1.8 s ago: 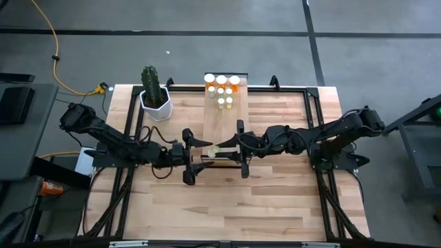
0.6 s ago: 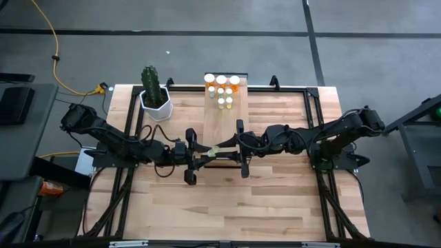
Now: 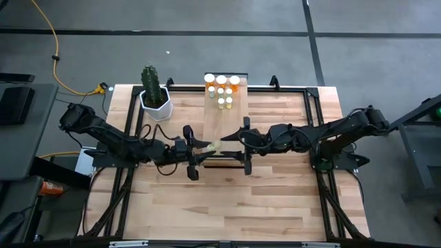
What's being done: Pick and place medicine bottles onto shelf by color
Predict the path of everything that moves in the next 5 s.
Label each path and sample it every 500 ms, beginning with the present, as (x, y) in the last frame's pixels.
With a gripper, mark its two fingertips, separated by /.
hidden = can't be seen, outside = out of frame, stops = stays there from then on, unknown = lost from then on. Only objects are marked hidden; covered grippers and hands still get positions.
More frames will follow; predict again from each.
small yellowish bottle with white cap: (214, 145) (213, 145) (214, 148) (214, 153) (213, 157) stops
robot's left gripper: (215, 144)/(216, 150) (211, 143)/(212, 149) (212, 148)/(213, 154) (212, 151)/(213, 157) (212, 154)/(212, 160) stops
robot's right gripper: (220, 152)/(220, 141) (229, 152)/(230, 139) (226, 155)/(226, 142) (226, 164)/(225, 151) (227, 165)/(225, 151) (217, 169)/(215, 156) (217, 169)/(215, 155) (217, 169)/(215, 155) (217, 168)/(215, 157) stops

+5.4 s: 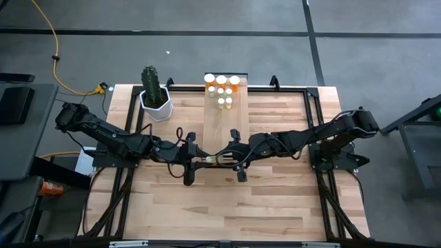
small yellowish bottle with white cap: (214, 159) (214, 159) (217, 158) (232, 149) (229, 147) (224, 147) (206, 153) (206, 153) (205, 152) (205, 151) (205, 149)
robot's left gripper: (213, 156)/(213, 162) (213, 156)/(213, 161) (213, 153)/(214, 161) (208, 143)/(210, 152) (203, 141)/(203, 151) (208, 144)/(208, 154) (210, 148)/(209, 159) (209, 152)/(208, 162) (206, 150)/(205, 161) (206, 149)/(205, 159) (206, 148)/(206, 153)
robot's right gripper: (217, 165)/(215, 157) (216, 165)/(215, 157) (217, 162)/(216, 157) (231, 152)/(230, 147) (230, 151)/(230, 146) (228, 150)/(228, 144) (210, 155)/(209, 149) (209, 157)/(208, 151) (209, 154)/(208, 148) stops

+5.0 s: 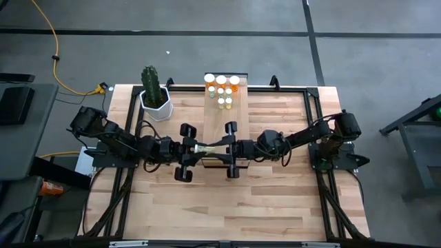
small yellowish bottle with white cap: (205, 149) (206, 142) (207, 134) (216, 127) (212, 115) (212, 105) stops
robot's left gripper: (206, 148)/(206, 153) (204, 140)/(204, 145) (209, 130)/(210, 135) (222, 123)/(224, 128) (214, 111)/(216, 114) (212, 101)/(214, 104) (213, 101)/(215, 104) (212, 101)/(215, 105) (212, 100)/(216, 106) (208, 95)/(214, 104) (207, 106)/(211, 117)
robot's right gripper: (208, 150)/(208, 144) (208, 143)/(210, 130) (233, 131)/(237, 119) (270, 127)/(276, 117) stops

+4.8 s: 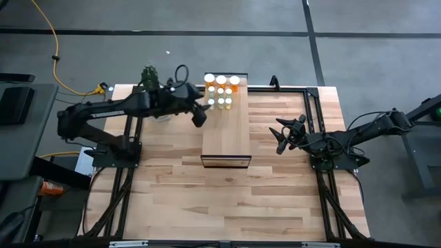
robot's left gripper: (204, 96)/(211, 105) (198, 125)/(201, 137) (183, 131)/(183, 143) (176, 134)/(175, 144) (175, 140)/(175, 140) stops
robot's right gripper: (269, 127)/(275, 119) (269, 127)/(275, 119) (269, 127)/(275, 119) (269, 127)/(275, 119) (271, 126)/(277, 118) (286, 127)/(286, 127) (282, 132)/(282, 132) (280, 136)/(280, 136) (277, 137)/(277, 137) stops

